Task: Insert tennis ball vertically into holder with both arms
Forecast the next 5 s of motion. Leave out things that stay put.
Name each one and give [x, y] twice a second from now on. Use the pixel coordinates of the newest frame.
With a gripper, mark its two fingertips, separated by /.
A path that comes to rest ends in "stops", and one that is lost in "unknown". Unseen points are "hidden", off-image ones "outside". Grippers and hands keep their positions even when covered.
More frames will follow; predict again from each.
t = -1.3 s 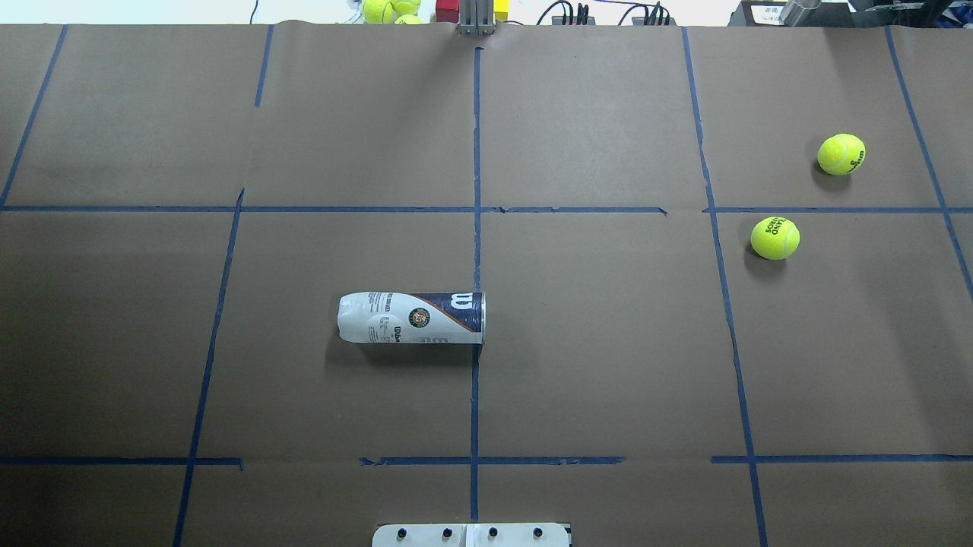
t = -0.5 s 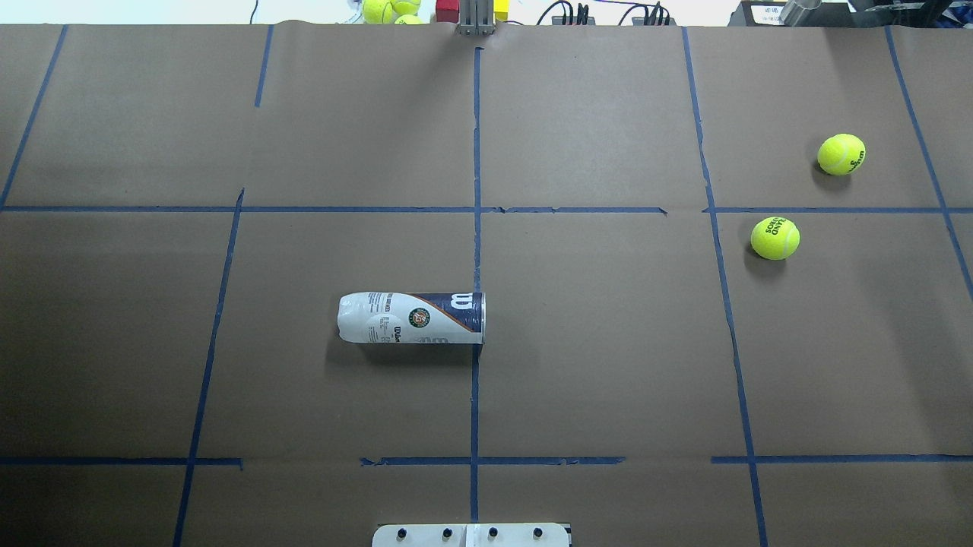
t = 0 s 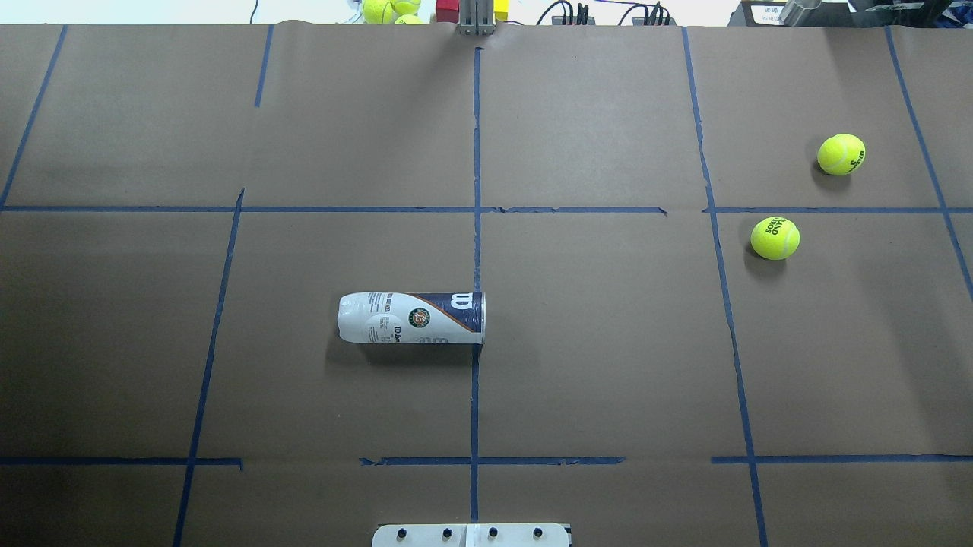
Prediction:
robot's left gripper: outside outside [136, 132]/[160, 183] [300, 165]/[322, 221] [407, 228]/[425, 291] [462, 254]/[476, 317] [459, 273]/[468, 334] [456, 290]/[462, 350] [463, 295]/[467, 354] stops

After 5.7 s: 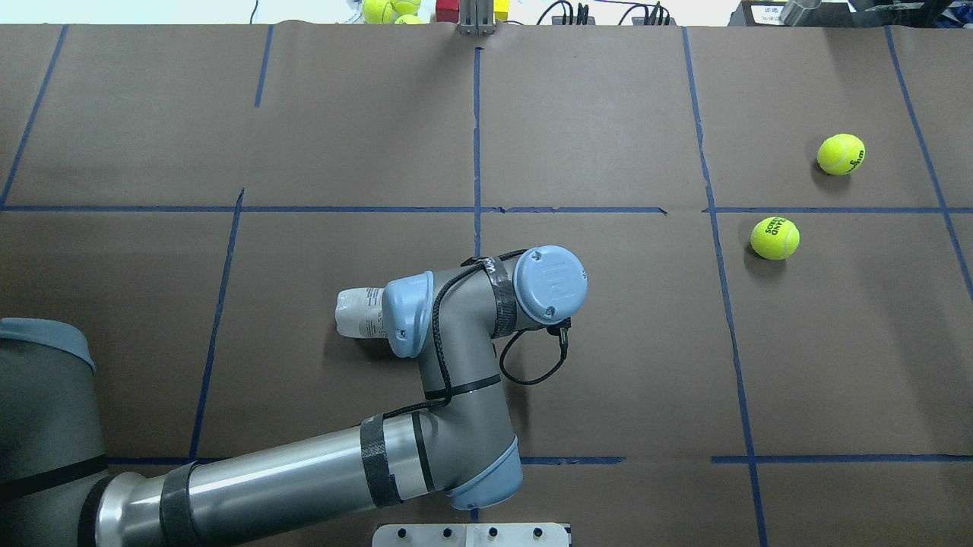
tennis ball can: [409, 313] [413, 299] hidden hidden [473, 199] [485, 192] [484, 195] [477, 210] [475, 224] [473, 237] [473, 237]
robot's left gripper: [460, 292]/[462, 342] [466, 290]/[467, 326] [490, 246]/[492, 285] [514, 180]/[523, 223] [515, 163]/[530, 205] [519, 145]/[536, 188] [505, 157]/[520, 198] [494, 177]/[508, 216] [491, 200]/[507, 239] [483, 205]/[500, 244] [477, 199]/[499, 248]

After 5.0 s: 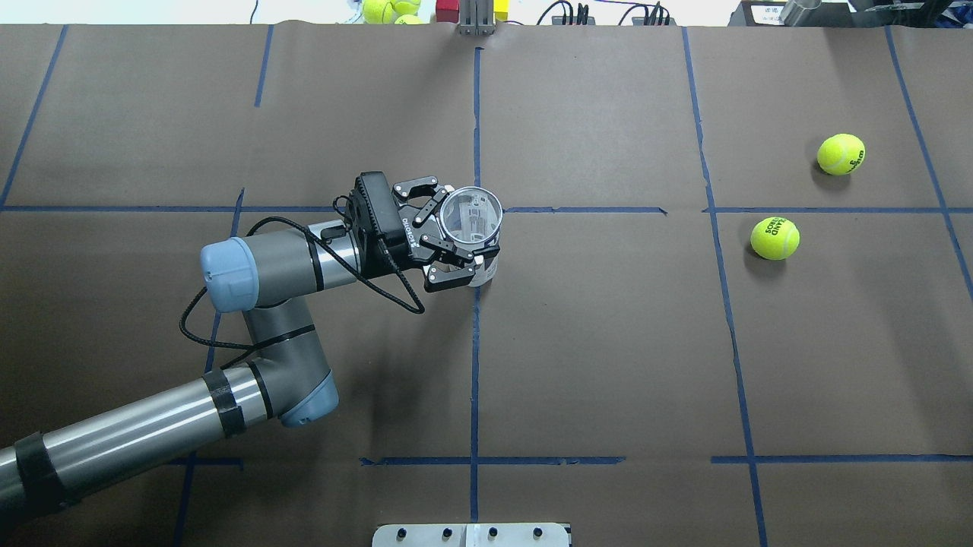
yellow tennis ball: [775, 239] [775, 239] [775, 239] [775, 239] [775, 239] [775, 239] [775, 239] [769, 238] [751, 226] [709, 205] [643, 199]
robot's right gripper: outside outside outside [881, 214]/[937, 198] [787, 216]/[837, 201] [752, 229]/[801, 215] [748, 239]/[794, 225] [749, 241]/[783, 230] [730, 229]/[765, 219] [686, 203]/[726, 198] [618, 196]/[663, 198]

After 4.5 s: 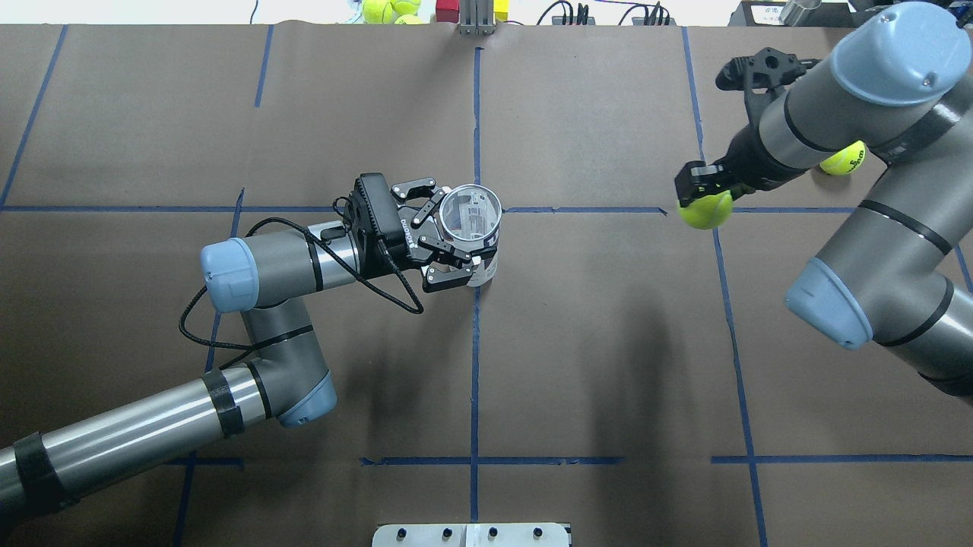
yellow tennis ball: [705, 204] [638, 199] [570, 194] [502, 189] [464, 183] [462, 191] [469, 196] [471, 199] [471, 254] stops
robot's right gripper: [682, 202]/[722, 197] [612, 196]/[657, 198] [539, 191]/[589, 198] [477, 176]/[530, 186] [440, 170]/[491, 178] [439, 179]/[489, 186] [445, 185]/[495, 191] [444, 186]/[498, 193] [433, 185]/[505, 194] [436, 180]/[509, 187] [530, 147]/[602, 143]

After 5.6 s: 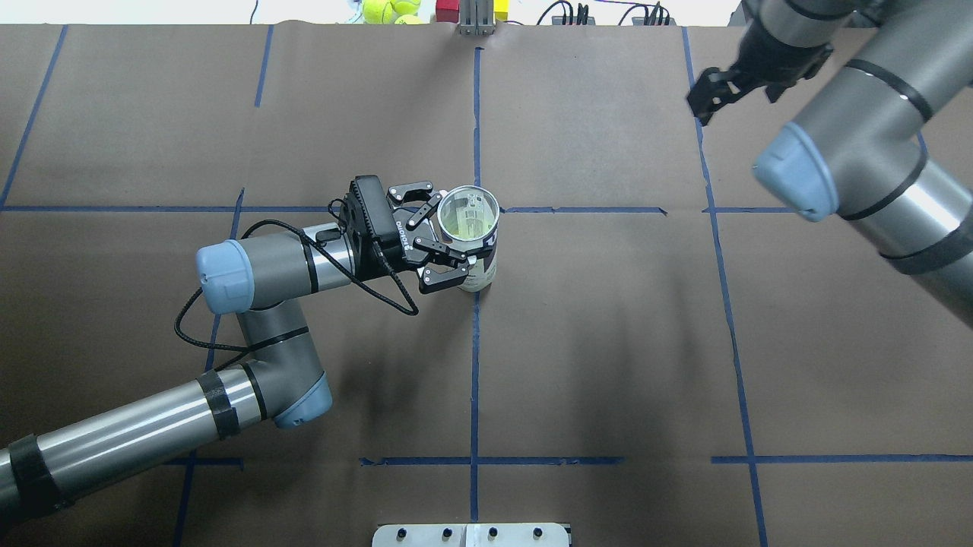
yellow tennis ball: hidden [841, 155] [841, 155] [840, 156] [839, 156] [828, 144] [786, 123] [703, 127] [605, 159] [524, 190] [487, 200]
robot's right gripper: [699, 122]/[762, 101] [775, 132]/[826, 108] [817, 146]/[860, 120] [822, 156]/[863, 130] [817, 168]/[857, 142] [815, 161]/[844, 143] [769, 129]/[802, 118] [677, 130]/[717, 127] [575, 165]/[623, 167] [488, 192]/[541, 199] [444, 190]/[498, 198]

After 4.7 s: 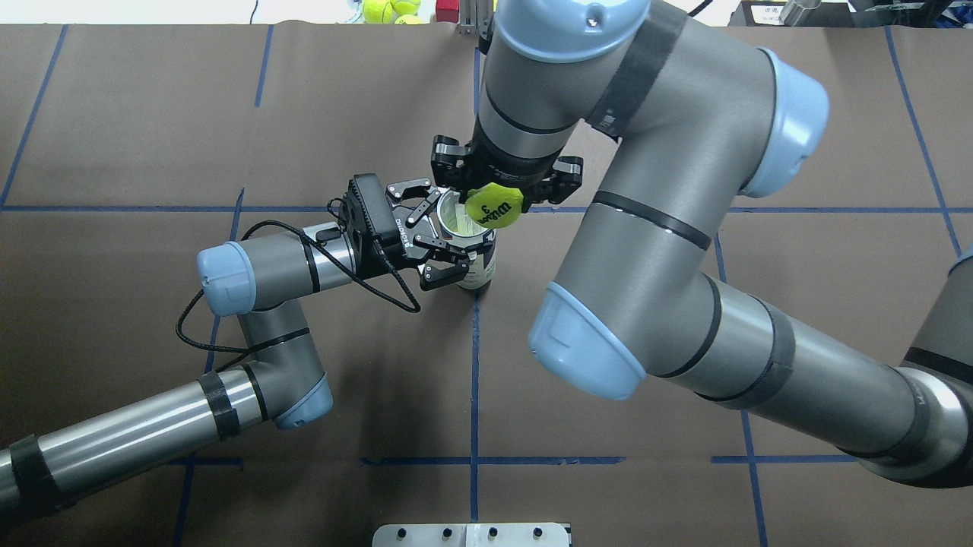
yellow tennis ball: [494, 201] [481, 200] [469, 199] [471, 229] [471, 229] stops
robot's left gripper: [471, 200]/[492, 243] [472, 201]/[493, 246] [473, 202]/[493, 246] [473, 202]/[493, 246] [472, 202]/[493, 247] [473, 188]/[496, 240] [470, 164]/[496, 216] [436, 103]/[467, 153] [345, 67]/[382, 113] [237, 48]/[279, 89] [136, 40]/[187, 71]
robot's right gripper: [466, 196]/[520, 204] [437, 187]/[491, 195] [442, 190]/[495, 196] [435, 189]/[508, 196] [432, 189]/[506, 195] [471, 186]/[544, 186] [551, 169]/[622, 162] [647, 148]/[715, 132] [780, 143]/[842, 117] [924, 161]/outside outside

